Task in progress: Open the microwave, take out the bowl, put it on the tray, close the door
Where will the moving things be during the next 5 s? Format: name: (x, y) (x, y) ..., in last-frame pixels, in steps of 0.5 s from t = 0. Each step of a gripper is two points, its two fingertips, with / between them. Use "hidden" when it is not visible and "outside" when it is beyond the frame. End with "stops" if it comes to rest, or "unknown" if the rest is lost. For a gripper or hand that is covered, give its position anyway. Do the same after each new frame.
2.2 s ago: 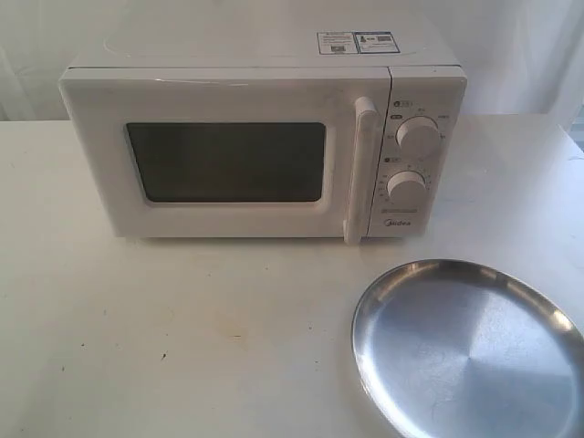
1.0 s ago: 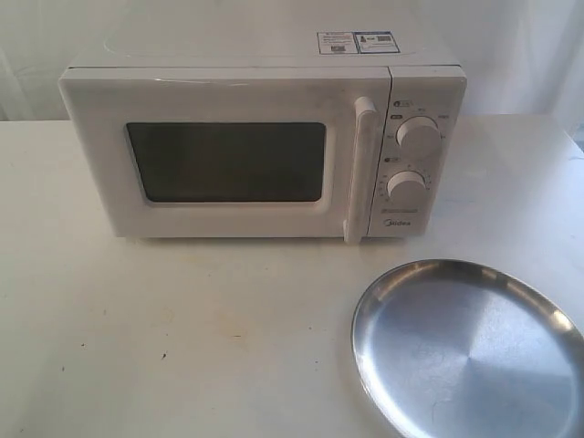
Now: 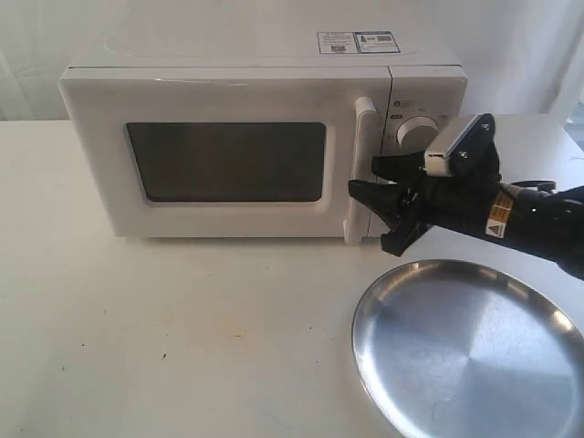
white microwave door: (228, 156) (228, 156) (226, 170) (226, 180) (227, 176) (227, 175) (226, 176) (213, 196) (206, 208) (187, 223) (130, 255)
black robot gripper: (349, 188)/(372, 165) (342, 190)/(368, 171) (325, 222)/(340, 206) (327, 260)/(341, 235) (360, 245)/(370, 229) (377, 212)/(380, 206) (376, 188)/(379, 181) (349, 215)/(352, 206) (324, 237)/(327, 228) (311, 223)/(314, 216) (285, 204)/(293, 193)

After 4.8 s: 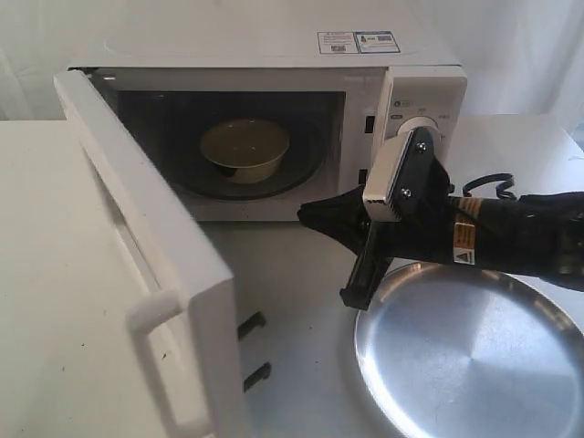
white microwave door: (149, 254) (103, 257) (57, 260) stops
cream bowl: (245, 150) (245, 150) (245, 150) (252, 142) (248, 150) (339, 220) (498, 324) (485, 343) (481, 349) stops
black robot gripper: (298, 216)/(301, 209) (264, 187)/(281, 169) (230, 157)/(260, 130) (229, 151)/(248, 133) (223, 159)/(234, 148) (303, 224)/(313, 215) (443, 321)/(454, 312) (426, 321)/(459, 297) (288, 230)/(332, 201) (152, 141)/(196, 111) outside

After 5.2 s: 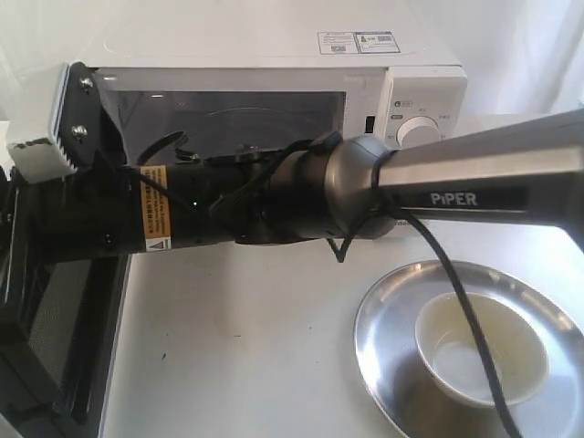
white microwave door: (57, 260) (57, 260) (58, 261) (60, 261) (155, 246) (184, 231) (201, 214) (218, 191) (228, 166) hidden hidden
black robot gripper: outside outside outside outside (91, 80)/(119, 59) outside (169, 205)/(182, 196) (178, 187)/(191, 179) (211, 154)/(223, 147) (237, 212)/(249, 204) (253, 294)/(267, 285)

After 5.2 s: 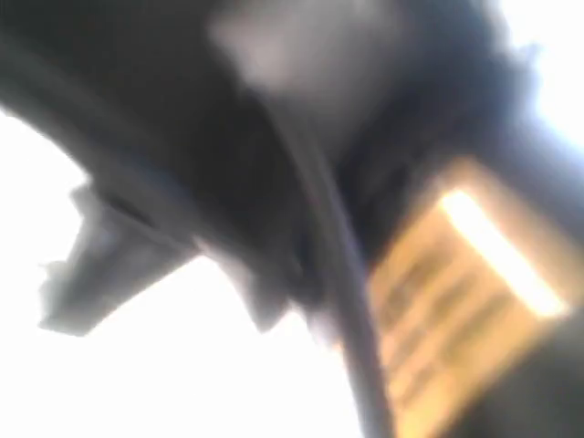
black robot gripper: (260, 327)/(274, 318) (286, 238)/(300, 229) (378, 241)/(391, 233) (425, 274)/(437, 267) outside outside outside outside outside outside outside

